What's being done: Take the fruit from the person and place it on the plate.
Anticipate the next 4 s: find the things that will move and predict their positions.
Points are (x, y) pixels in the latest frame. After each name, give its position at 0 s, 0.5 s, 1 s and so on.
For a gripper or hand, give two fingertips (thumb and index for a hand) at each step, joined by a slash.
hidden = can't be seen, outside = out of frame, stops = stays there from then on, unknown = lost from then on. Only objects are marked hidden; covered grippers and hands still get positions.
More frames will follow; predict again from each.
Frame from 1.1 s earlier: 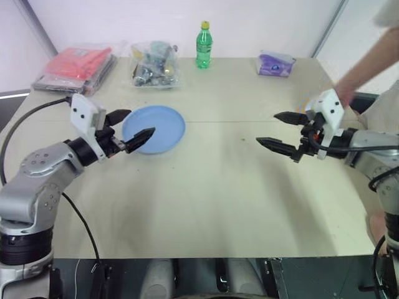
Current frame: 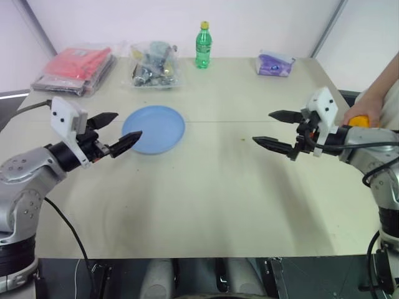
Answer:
orange fruit: (360, 125) (311, 100) (250, 71) (227, 58) (228, 58) (223, 64) (185, 92) (154, 117) (154, 132)
left gripper: (118, 114)/(142, 131) (120, 112)/(144, 130) (123, 110)/(147, 129) (126, 96)/(152, 118) (131, 89)/(158, 112) (130, 94)/(156, 116) (108, 110)/(136, 128) (86, 120)/(118, 136) (87, 118)/(119, 134)
right gripper: (269, 114)/(252, 138) (262, 103)/(245, 120) (255, 92)/(235, 99) (242, 78)/(222, 76) (232, 63)/(216, 58) (223, 66)/(210, 62) (186, 91)/(173, 92) (156, 113)/(143, 121) (158, 123)/(143, 131)
hand on the left: (373, 127)/(344, 123) (324, 101)/(294, 101) (262, 68)/(231, 73) (239, 55)/(207, 62) (242, 55)/(209, 64) (240, 40)/(212, 56) (237, 16)/(219, 44) outside (337, 90)/(330, 85)
hand on the right: outside outside (387, 262)/(397, 269) (386, 261)/(394, 270) (385, 260)/(393, 268) (384, 259)/(392, 267) (381, 257)/(387, 264) (377, 254)/(382, 263) outside

